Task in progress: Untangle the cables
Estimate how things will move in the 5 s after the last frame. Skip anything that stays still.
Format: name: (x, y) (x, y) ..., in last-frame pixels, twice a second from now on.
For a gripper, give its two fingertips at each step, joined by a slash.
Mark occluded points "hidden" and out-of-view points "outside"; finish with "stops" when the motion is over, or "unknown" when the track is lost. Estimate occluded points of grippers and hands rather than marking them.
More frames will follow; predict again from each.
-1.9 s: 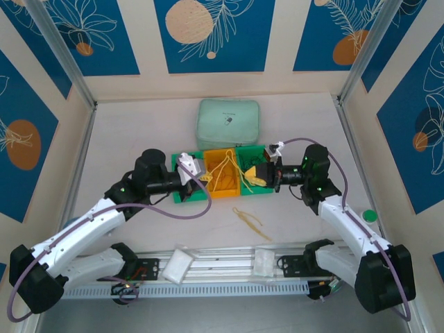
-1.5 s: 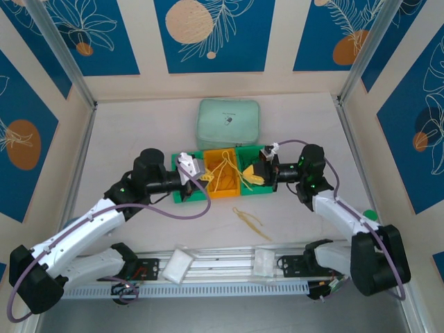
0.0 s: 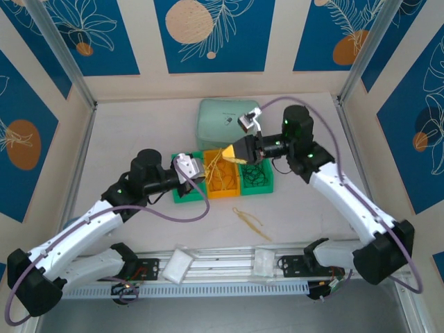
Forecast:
yellow cable: (213, 166) (210, 161) (213, 162) (213, 162) (214, 164) (218, 166) (220, 167) (219, 168) (218, 169) (222, 170) (226, 171)
yellow cable: (219, 167) (219, 162) (221, 162) (222, 165) (224, 167) (229, 168) (238, 166) (235, 169) (233, 171) (242, 171) (249, 171)
robot's left gripper: (208, 170)/(208, 170) (208, 165)/(208, 165) (210, 167)/(210, 167) (212, 167)/(212, 167) (213, 169)/(213, 169) (214, 172)/(214, 172) (214, 173)/(214, 173) (213, 175)/(213, 175) (214, 176)/(214, 176) (214, 178)/(214, 178) (218, 181)/(218, 181)
robot's right gripper: (223, 155)/(223, 156) (225, 185)/(229, 183) (221, 178)/(227, 174) (215, 169)/(221, 165) (216, 163)/(220, 161) (225, 153)/(225, 153) (240, 137)/(241, 137) (219, 158)/(224, 156) (224, 165)/(230, 161) (251, 144)/(256, 142) (249, 150)/(250, 150)

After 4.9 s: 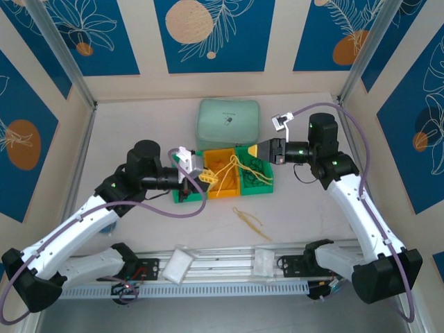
yellow cable: (225, 171) (227, 171) (229, 169) (230, 168) (230, 167) (224, 170) (214, 175) (212, 180) (203, 179) (194, 177) (188, 177)
yellow cable: (250, 170) (244, 175) (245, 173) (246, 173) (236, 181) (225, 198) (221, 218) stops
robot's left gripper: (218, 180)/(218, 180) (219, 179)/(219, 179) (222, 177)/(222, 177) (223, 175)/(223, 175) (224, 177)/(224, 177) (214, 174)/(214, 175) (202, 178)/(203, 179) (193, 193)/(196, 197) (175, 180)/(179, 182) (167, 182)/(171, 184) (169, 184)/(174, 186)
robot's right gripper: (249, 150)/(251, 150) (242, 162)/(242, 162) (245, 158)/(245, 157) (244, 150)/(242, 149) (241, 151)/(241, 151) (232, 156)/(232, 156) (221, 161)/(222, 161) (218, 168)/(219, 168) (207, 171)/(207, 171) (191, 163)/(191, 163) (192, 164)/(193, 164)

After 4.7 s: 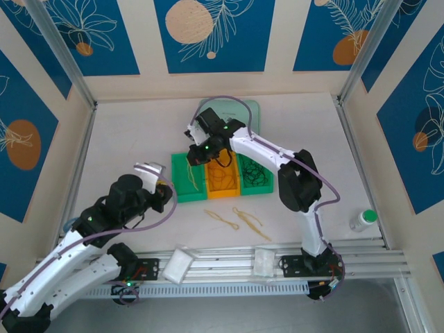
yellow cable: (223, 220) (223, 220) (223, 220) (223, 220) hidden hidden (218, 225) (215, 220) (208, 209) (200, 197) (192, 184)
robot's left gripper: (167, 182)/(172, 184) (169, 184)/(174, 186) (177, 188)/(180, 189) (211, 206)/(212, 208) (240, 220)/(241, 227) (235, 225)/(235, 234) (237, 226)/(237, 226) (234, 224)/(234, 224) (227, 200)/(227, 200) (203, 168)/(203, 168) (192, 158)/(193, 158)
robot's right gripper: (191, 164)/(191, 163) (192, 164)/(194, 163) (199, 165)/(203, 164) (238, 177)/(243, 176) (257, 178)/(262, 178) (260, 178)/(265, 178) (261, 178)/(266, 178) (262, 178)/(267, 178) (261, 178)/(266, 178) (253, 182)/(258, 182) (250, 184)/(255, 183)

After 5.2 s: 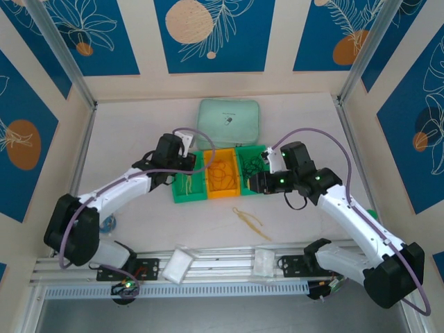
yellow cable: (246, 216) (246, 216) (246, 216) (246, 216) (246, 216) (246, 216) (246, 216) (246, 217) (241, 214) (231, 206) (221, 198)
yellow cable: (254, 228) (254, 228) (254, 228) (254, 228) (254, 228) (254, 228) (254, 228) (251, 229) (243, 227) (232, 216) (221, 206)
robot's left gripper: (192, 157)/(192, 157) (195, 159)/(195, 159) (196, 161)/(198, 161) (194, 154)/(197, 155) (185, 170)/(188, 170) (180, 181)/(182, 182) (179, 182)/(181, 183) (178, 182)/(182, 183) (176, 181)/(181, 182) (190, 178)/(193, 179) (199, 177)/(202, 177)
robot's right gripper: (249, 184)/(254, 184) (247, 185)/(252, 184) (247, 185)/(252, 185) (250, 190)/(255, 189) (246, 214)/(252, 213) (241, 217)/(245, 214) (243, 216)/(248, 213) (244, 219)/(248, 217) (245, 217)/(245, 217) (237, 205)/(237, 205) (225, 200)/(225, 200)

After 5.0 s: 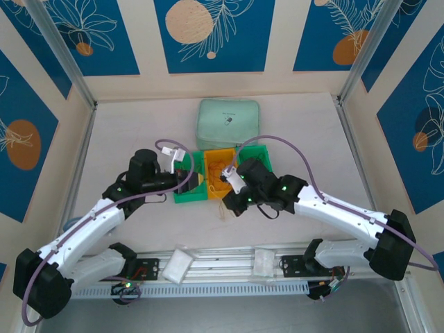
yellow cable: (221, 198) (213, 193) (210, 192) (205, 193) (195, 190) (187, 184) (189, 179) (193, 178) stops
yellow cable: (221, 206) (214, 201) (211, 201) (213, 214) (218, 222) (222, 223) stops
robot's left gripper: (199, 177)/(202, 177) (199, 179)/(202, 179) (200, 180)/(201, 180) (198, 180)/(198, 180) (192, 183)/(192, 183) (179, 171)/(179, 171) (186, 161)/(186, 161) (186, 156)/(190, 157) (187, 160)/(191, 161) (168, 163)/(175, 165) (159, 173)/(168, 175)
robot's right gripper: (225, 200)/(225, 200) (216, 194)/(216, 193) (212, 196)/(213, 196) (211, 196)/(214, 193) (216, 194)/(221, 190) (231, 194)/(237, 191) (234, 195)/(239, 192) (236, 196)/(241, 194) (235, 202)/(240, 200) (231, 225)/(238, 221) (220, 229)/(228, 224)

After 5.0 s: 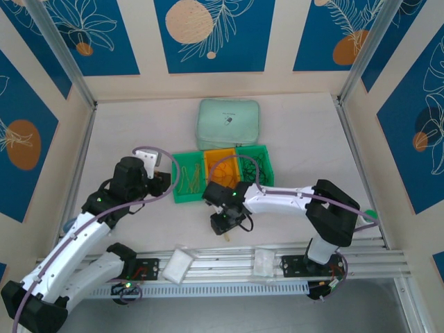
yellow cable: (222, 223) (222, 223) (214, 218) (197, 196) (187, 177) (190, 179) stops
robot's left gripper: (159, 173)/(168, 175) (159, 176)/(167, 177) (159, 176)/(168, 178) (159, 176)/(168, 177) (158, 173)/(166, 175) (159, 173)/(167, 175) (158, 173)/(167, 175) (159, 171)/(169, 173) (159, 169)/(172, 172) (149, 166)/(168, 170) (137, 160)/(162, 162)
robot's right gripper: (220, 229)/(228, 224) (223, 227)/(228, 224) (221, 226)/(221, 226) (196, 194)/(196, 194) (189, 178)/(189, 178) (189, 174)/(192, 173) (191, 170)/(194, 169) (218, 161)/(224, 159) (268, 159)/(276, 159) (276, 167)/(284, 168) (274, 169)/(282, 170)

